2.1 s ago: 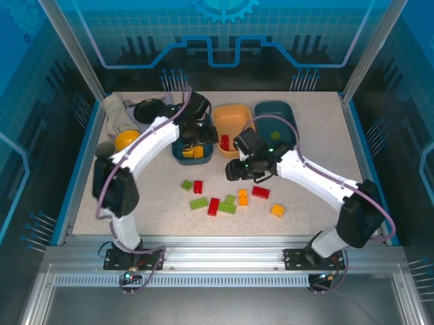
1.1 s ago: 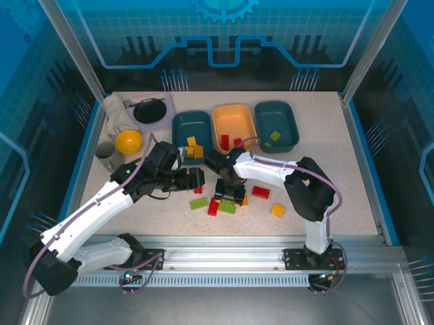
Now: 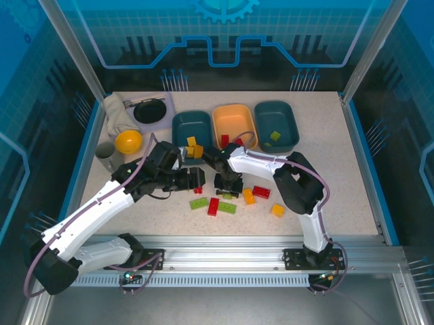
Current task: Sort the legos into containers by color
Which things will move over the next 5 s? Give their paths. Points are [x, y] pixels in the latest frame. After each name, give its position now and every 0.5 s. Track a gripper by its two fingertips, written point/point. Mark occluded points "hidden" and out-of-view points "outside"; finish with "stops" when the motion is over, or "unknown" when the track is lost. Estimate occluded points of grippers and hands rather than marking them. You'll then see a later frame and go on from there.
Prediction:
small green lego brick: [227, 195] [250, 172] [274, 149] hidden hidden hidden hidden [282, 141] [282, 141] hidden hidden
small red lego brick: [198, 187] [198, 187] [198, 187] [198, 187] [198, 187] [198, 187] [198, 187] [200, 184] [212, 168] [237, 138] [244, 137]
robot's left gripper: [185, 182]/[203, 179] [204, 166]/[221, 163] [221, 152]/[238, 148] [223, 150]/[240, 147] [212, 158]/[230, 156] [190, 186]/[208, 183] [190, 192]/[202, 190] [195, 189]/[204, 188] [210, 164]/[218, 163] [238, 136]/[245, 134] [241, 138]/[249, 134]
robot's right gripper: [225, 195]/[232, 197] [263, 146]/[269, 149] [280, 136]/[285, 138] [277, 137]/[287, 141] [263, 118]/[277, 122] [236, 181]/[249, 177] [235, 189]/[247, 183] [234, 188]/[246, 183] [249, 159]/[262, 159] [259, 136]/[271, 140] [261, 132]/[273, 137]

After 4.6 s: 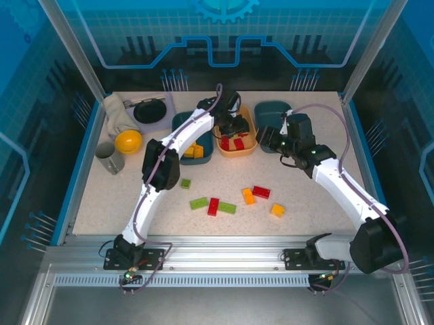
long green lego brick: [227, 208] [227, 208] [227, 208] [227, 208] [227, 208] hidden hidden [227, 208] [229, 207] hidden [271, 130]
robot's left gripper: [239, 135]/[246, 133] [241, 139]/[249, 135] [236, 132]/[249, 126] [188, 153]/[204, 144] [158, 192]/[175, 180] [165, 195]/[180, 184] [166, 193]/[181, 182] [165, 195]/[180, 183] [167, 192]/[181, 181] [190, 181]/[206, 173] [214, 154]/[229, 146]
robot's right gripper: [259, 134]/[271, 139] [261, 132]/[273, 137] [255, 139]/[268, 142] [214, 176]/[227, 169] [201, 204]/[212, 189] [224, 212]/[234, 195] [225, 212]/[233, 197] [225, 212]/[231, 200] [227, 209]/[231, 202] [249, 157]/[256, 154] [267, 124]/[274, 124]

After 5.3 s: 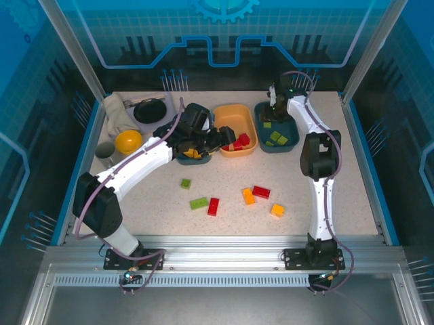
long yellow lego brick: [248, 196] [248, 196] [248, 196] [248, 196] [248, 196] [247, 196] [231, 181] [199, 143] [201, 140] [203, 138] [206, 139]
robot's left gripper: [218, 149]/[234, 141] [219, 150]/[234, 142] [227, 166]/[243, 162] [238, 202]/[256, 202] [242, 204]/[258, 204] [243, 200]/[250, 200] [228, 185]/[235, 185] [200, 146]/[206, 143] [202, 136]/[207, 134] [198, 142]/[208, 138] [194, 136]/[208, 130]
robot's right gripper: [263, 121]/[270, 121] [262, 127]/[273, 129] [257, 116]/[270, 117] [267, 179]/[290, 179] [268, 189]/[291, 187] [266, 190]/[288, 187] [262, 187]/[282, 184] [231, 168]/[250, 164] [226, 157]/[244, 153] [228, 159]/[248, 157] [218, 185]/[238, 178]

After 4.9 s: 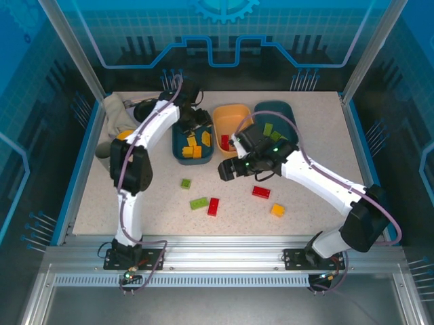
small green lego brick: [185, 183] [185, 183] hidden hidden hidden hidden [271, 129] [274, 125] [277, 125] [277, 128] [277, 129]
robot's left gripper: [195, 133]/[208, 127] [179, 181]/[195, 175] [165, 200]/[182, 194] [147, 206]/[166, 198] [144, 207]/[164, 199] [151, 204]/[171, 196] [191, 177]/[209, 172] [213, 153]/[230, 147] [214, 153]/[231, 147] [219, 155]/[237, 150] [241, 184]/[258, 177]
robot's right gripper: [223, 173]/[243, 167] [212, 216]/[233, 206] [201, 211]/[222, 204] [178, 195]/[197, 187] [181, 187]/[194, 185] [189, 184]/[196, 182] [252, 130]/[259, 131] [273, 121]/[279, 124] [273, 127]/[280, 131] [270, 112]/[281, 119] [270, 148]/[287, 153]

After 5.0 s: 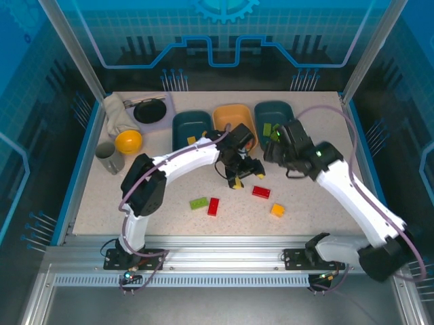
small yellow lego brick: [277, 210] [277, 210] [277, 210] [278, 210] [278, 211] [276, 204] [248, 166] [205, 133] [189, 128] [189, 130] [189, 132]
robot's left gripper: [243, 187]/[260, 179] [262, 213]/[278, 200] [270, 219]/[283, 205] [274, 217]/[284, 206] [273, 216]/[280, 208] [274, 209]/[280, 204] [249, 166]/[255, 160] [192, 129]/[198, 124] [184, 128]/[191, 125] [184, 133]/[191, 130] [182, 132]/[195, 126]
robot's right gripper: [271, 152]/[288, 157] [283, 175]/[301, 178] [285, 179]/[303, 182] [284, 182]/[302, 184] [282, 184]/[300, 186] [282, 183]/[300, 184] [264, 170]/[280, 168] [231, 154]/[246, 152] [218, 131]/[232, 133] [222, 126]/[235, 130] [226, 138]/[242, 139]

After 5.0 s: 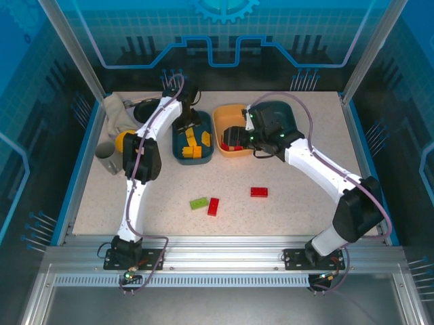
long green lego brick: [199, 203] [199, 203] hidden [200, 201] [204, 196] [207, 193] [221, 178] [241, 155] [262, 132] [269, 120] [269, 118]
robot's left gripper: [182, 132]/[194, 126] [174, 136]/[192, 127] [138, 191]/[159, 172] [133, 199]/[153, 179] [138, 195]/[157, 177] [146, 193]/[165, 175] [147, 205]/[166, 188] [166, 197]/[184, 182] [196, 163]/[214, 150] [214, 144]/[232, 132] [226, 137]/[245, 128]
robot's right gripper: [226, 137]/[242, 139] [203, 186]/[219, 174] [190, 212]/[198, 192] [192, 211]/[200, 192] [199, 196]/[207, 183] [205, 197]/[213, 188] [206, 196]/[211, 191] [215, 167]/[221, 163] [264, 128]/[269, 128] [268, 117]/[272, 120] [265, 115]/[271, 122]

